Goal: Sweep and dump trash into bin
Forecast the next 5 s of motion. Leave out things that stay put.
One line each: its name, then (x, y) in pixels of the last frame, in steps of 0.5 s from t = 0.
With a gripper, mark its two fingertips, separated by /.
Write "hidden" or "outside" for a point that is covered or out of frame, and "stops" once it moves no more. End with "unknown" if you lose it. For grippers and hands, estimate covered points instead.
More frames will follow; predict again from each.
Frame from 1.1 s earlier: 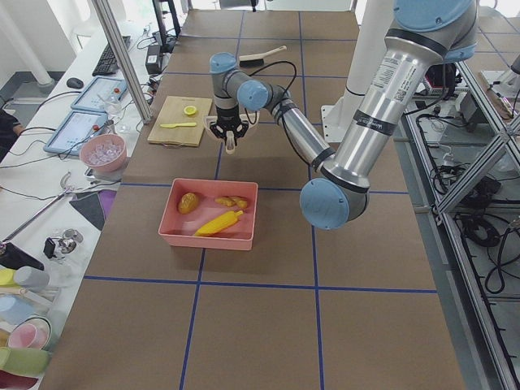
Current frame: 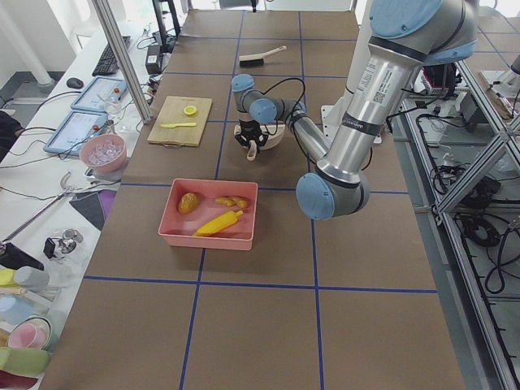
robot's left gripper: (252, 153)/(259, 153) (250, 154)/(257, 154) (249, 156)/(256, 156) (247, 157)/(254, 157) (240, 154)/(257, 155) (228, 148)/(249, 148) (199, 145)/(220, 140) (176, 158)/(191, 145) (182, 198)/(192, 180) (219, 250)/(221, 226) (238, 287)/(238, 259)

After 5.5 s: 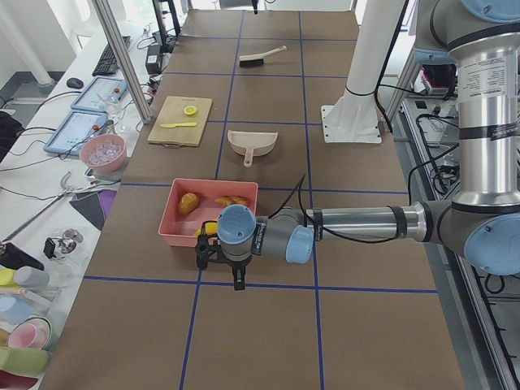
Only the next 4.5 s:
robot's left gripper: (239, 282)/(239, 253) (238, 269)/(239, 240) (243, 282)/(244, 252) (247, 290)/(247, 260) (252, 293)/(251, 263) stops

